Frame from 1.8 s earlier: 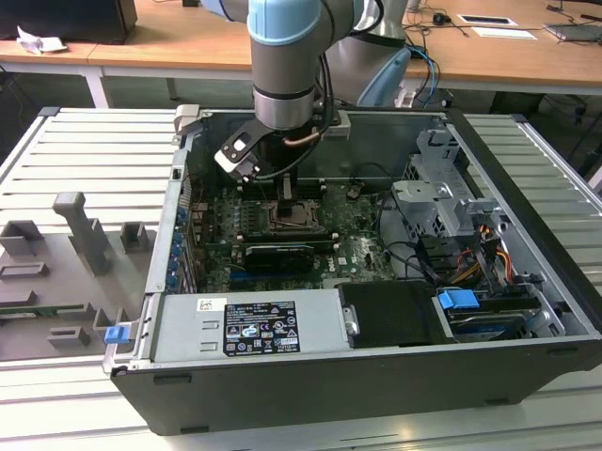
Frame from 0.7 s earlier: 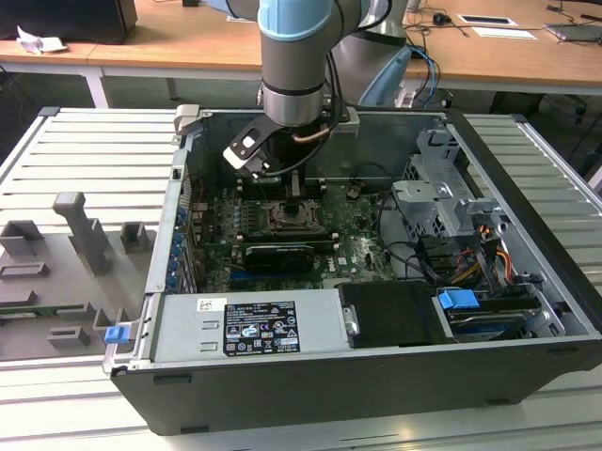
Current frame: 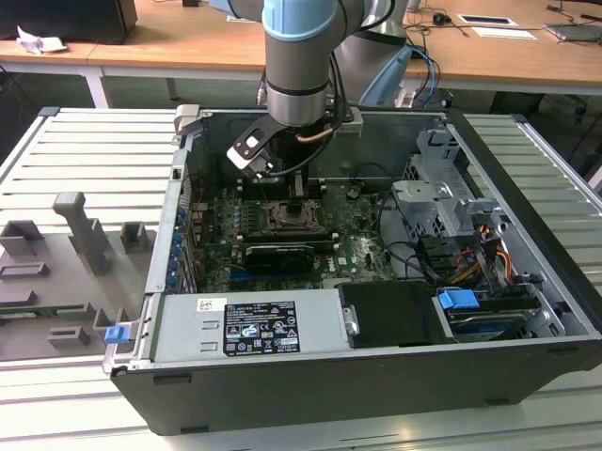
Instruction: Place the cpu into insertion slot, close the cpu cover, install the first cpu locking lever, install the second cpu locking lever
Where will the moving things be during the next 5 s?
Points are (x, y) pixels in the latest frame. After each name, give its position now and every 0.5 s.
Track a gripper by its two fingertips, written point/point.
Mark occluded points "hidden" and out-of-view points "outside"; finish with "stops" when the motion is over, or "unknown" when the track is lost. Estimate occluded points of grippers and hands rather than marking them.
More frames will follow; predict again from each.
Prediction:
gripper: (294, 215)/(294, 215) (294, 215)/(294, 215) (294, 214)/(294, 213) (295, 208)/(295, 208) (295, 202)/(295, 202) (296, 194)/(296, 194) stops

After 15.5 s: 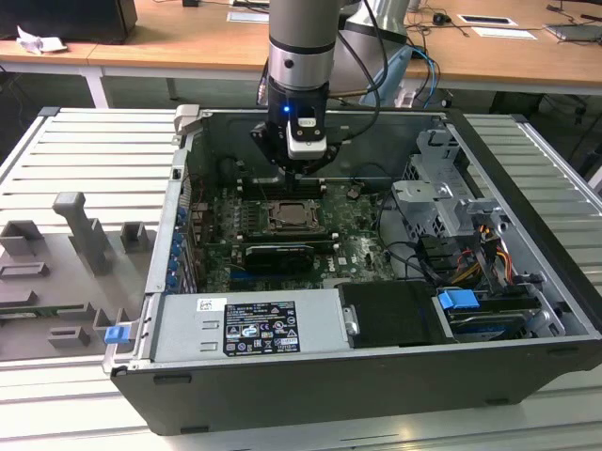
gripper: (291, 192)/(291, 192) (291, 192)/(290, 192) (291, 192)/(290, 192) (290, 192)/(290, 192) (290, 192)/(290, 192) (290, 192)/(289, 192) (289, 193)/(289, 193) (286, 193)/(286, 193) (280, 193)/(280, 193) (271, 193)/(271, 193) (262, 193)/(262, 193)

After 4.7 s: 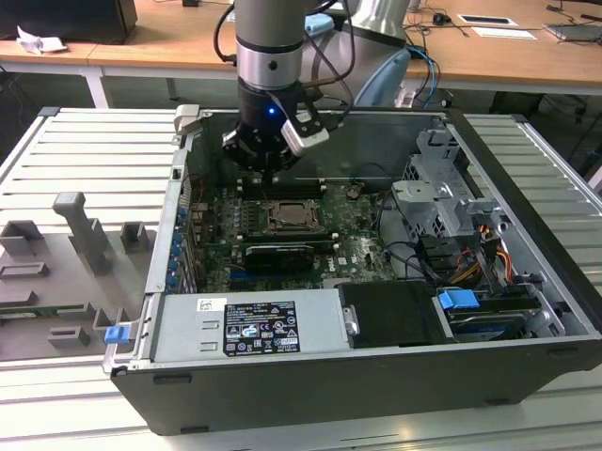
gripper: (268, 193)/(268, 193) (257, 193)/(257, 193) (247, 192)/(247, 192) (246, 187)/(246, 187) (246, 183)/(246, 183) (247, 183)/(247, 183) (251, 183)/(250, 183) (254, 183)/(254, 183) (258, 183)/(258, 183) stops

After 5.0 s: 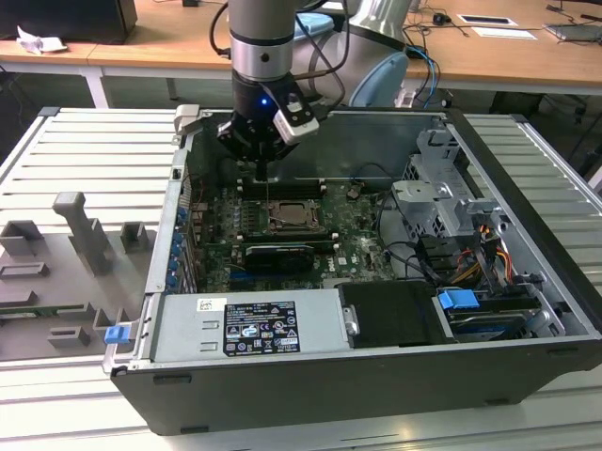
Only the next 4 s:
metal cpu locking lever: (267, 191) (268, 191) (268, 191) (269, 191) (278, 192) (288, 193) stops

